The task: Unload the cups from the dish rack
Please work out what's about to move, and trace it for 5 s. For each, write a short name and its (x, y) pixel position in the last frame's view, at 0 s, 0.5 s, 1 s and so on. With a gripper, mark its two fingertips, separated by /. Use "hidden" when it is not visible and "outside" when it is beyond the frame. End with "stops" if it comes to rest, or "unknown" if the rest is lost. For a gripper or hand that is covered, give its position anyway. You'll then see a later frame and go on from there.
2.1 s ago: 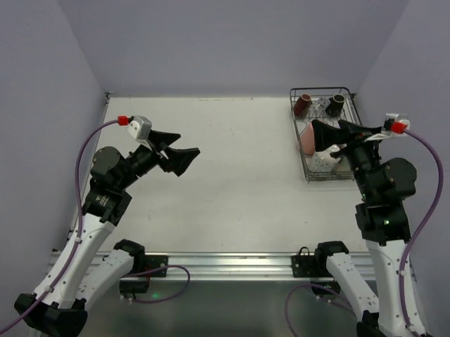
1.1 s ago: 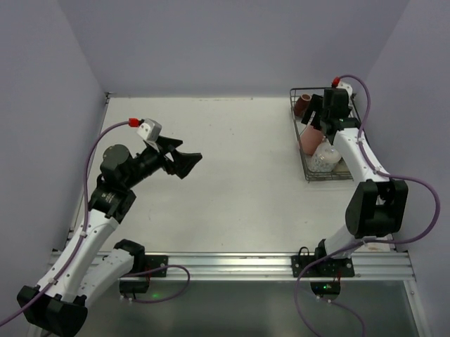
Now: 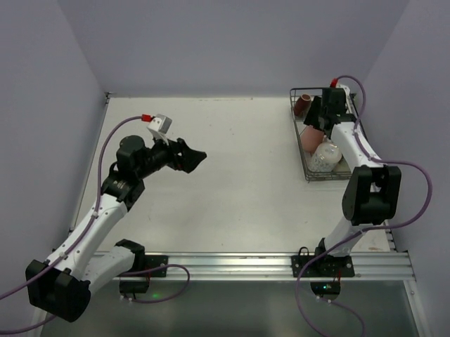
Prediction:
pink tumbler: (312, 137) (288, 120) (247, 126) (236, 132) (212, 125) (169, 117) (161, 133) (155, 134) stops
robot's left gripper: (188, 147)/(205, 154) (211, 144)/(221, 149) (225, 141)/(232, 146) (228, 140)/(229, 141) (217, 117)/(217, 117) (175, 120)/(176, 120) (170, 136)/(170, 137) (158, 135)/(173, 135) (151, 113)/(175, 112) (195, 143)/(217, 151) (199, 157)/(216, 171)
robot's right gripper: (311, 120)/(327, 126) (303, 101)/(317, 106) (261, 119)/(266, 120) (249, 125)/(253, 128) (243, 135)/(252, 142) (254, 157)/(271, 160) (253, 161)/(271, 162) (253, 162)/(271, 163) (257, 160)/(276, 161) (303, 144)/(326, 153) (318, 147)/(341, 159)

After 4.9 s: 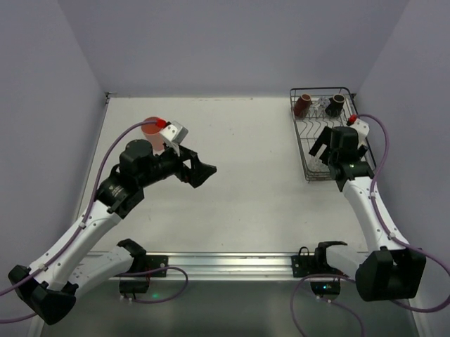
white patterned mug with orange interior: (325, 157) (325, 157) (325, 157) (324, 157) (324, 157) (321, 150) (311, 139) (294, 130) (277, 128) (258, 131) (229, 128)
robot's left gripper: (198, 154)/(215, 168) (199, 157)/(216, 171) (199, 157)/(216, 171) (199, 157)/(217, 171) (202, 158)/(218, 172) (213, 155)/(228, 165) (253, 149)/(264, 154) (270, 136)/(279, 140) (273, 135)/(275, 136) (260, 134)/(261, 134) (233, 126)/(235, 126)
robot's right gripper: (319, 148)/(342, 160) (317, 144)/(340, 155) (317, 148)/(340, 159) (316, 147)/(338, 158) (314, 147)/(335, 157) (315, 137)/(337, 147) (312, 129)/(333, 140) (299, 119)/(314, 130) (284, 120)/(293, 131) (273, 123)/(281, 134) (270, 129)/(280, 138)

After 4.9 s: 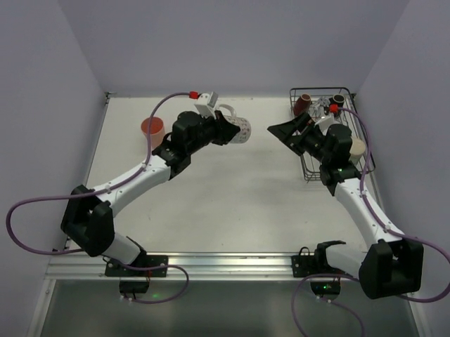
white patterned mug with orange interior: (233, 129) (197, 122) (195, 129) stops
tall cream illustrated mug: (349, 155) (349, 155) (349, 155) (349, 155) (349, 155) (349, 155) (349, 155) (349, 155) (347, 154) (349, 147) (322, 139)
robot's left gripper: (237, 127)/(238, 127) (204, 119)/(206, 119) (204, 128)/(206, 128) (193, 122)/(209, 125) (201, 96)/(225, 101) (201, 155)/(219, 169) (203, 168)/(219, 185) (202, 168)/(218, 185) (203, 168)/(219, 185) (206, 170)/(222, 186) (228, 166)/(240, 178)
robot's right gripper: (270, 128)/(280, 137) (268, 136)/(281, 144) (269, 142)/(283, 148) (271, 145)/(288, 151) (307, 131)/(329, 142) (345, 139)/(368, 155) (345, 141)/(368, 156) (340, 142)/(362, 155) (342, 144)/(359, 154) (351, 134)/(370, 147) (328, 129)/(343, 141)

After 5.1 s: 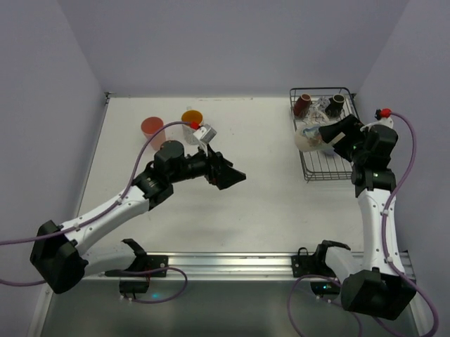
tall cream illustrated mug: (317, 138) (275, 138) (261, 134) (248, 136) (236, 127) (229, 125) (225, 124) stops
robot's left gripper: (232, 165)/(245, 176) (250, 150)/(263, 158) (255, 148)/(257, 149) (250, 139)/(251, 140) (243, 125)/(245, 125) (236, 126)/(238, 126) (227, 117)/(240, 122) (224, 94)/(247, 101) (198, 135)/(219, 146) (182, 155)/(204, 167) (183, 157)/(206, 169)
robot's right gripper: (323, 128)/(336, 140) (280, 132)/(289, 137) (272, 131)/(276, 137) (265, 135)/(271, 143) (268, 141)/(280, 148) (272, 145)/(286, 151) (275, 145)/(291, 152) (303, 130)/(321, 139) (329, 126)/(350, 139) (327, 127)/(347, 138) (330, 132)/(344, 140)

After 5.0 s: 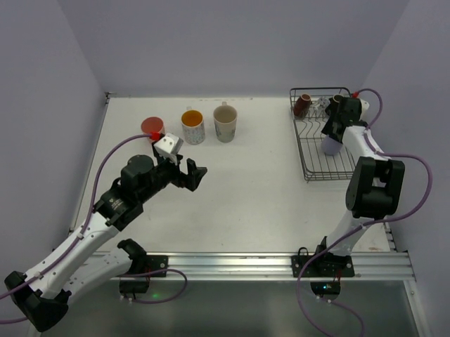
lavender tumbler: (334, 140) (334, 123) (276, 135) (251, 144) (233, 143) (182, 151) (171, 157) stops
robot's left gripper: (183, 157)/(206, 169) (199, 158)/(218, 170) (227, 150)/(240, 157) (240, 147)/(246, 151) (237, 146)/(238, 146) (190, 157)/(191, 157) (177, 165)/(178, 165) (169, 160)/(183, 161) (174, 128)/(197, 132) (193, 148)/(212, 160) (195, 148)/(213, 161)
robot's right gripper: (330, 132)/(344, 140) (334, 115)/(349, 124) (276, 131)/(282, 134) (257, 142)/(260, 144) (244, 149)/(246, 153) (249, 161)/(261, 163) (252, 165)/(265, 166) (255, 166)/(270, 166) (266, 137)/(278, 139) (311, 103)/(321, 107) (318, 92)/(333, 100)

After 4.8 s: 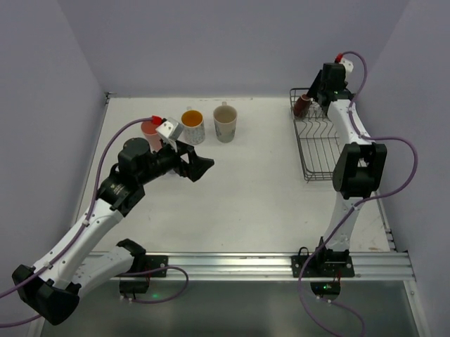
small clear glass: (320, 106) (320, 106) (320, 106) (320, 106) (320, 106) (319, 106) (317, 105) (317, 105) (318, 104) (319, 103) (311, 107)
robot's left gripper: (195, 148)/(213, 161) (195, 148)/(214, 161) (196, 150)/(215, 163) (197, 151)/(215, 163) (196, 150)/(215, 163) (195, 149)/(214, 162) (193, 148)/(213, 161) (193, 148)/(213, 161) (194, 149)/(213, 161) (199, 150)/(217, 162) (214, 144)/(229, 153)
robot's right gripper: (315, 92)/(327, 98) (323, 92)/(339, 103) (316, 96)/(331, 107) (318, 95)/(330, 105) (320, 95)/(329, 103) (319, 94)/(328, 103) (320, 95)/(327, 103) (319, 97)/(326, 104) (317, 98)/(325, 104) (320, 87)/(329, 92) (317, 100)/(324, 107)

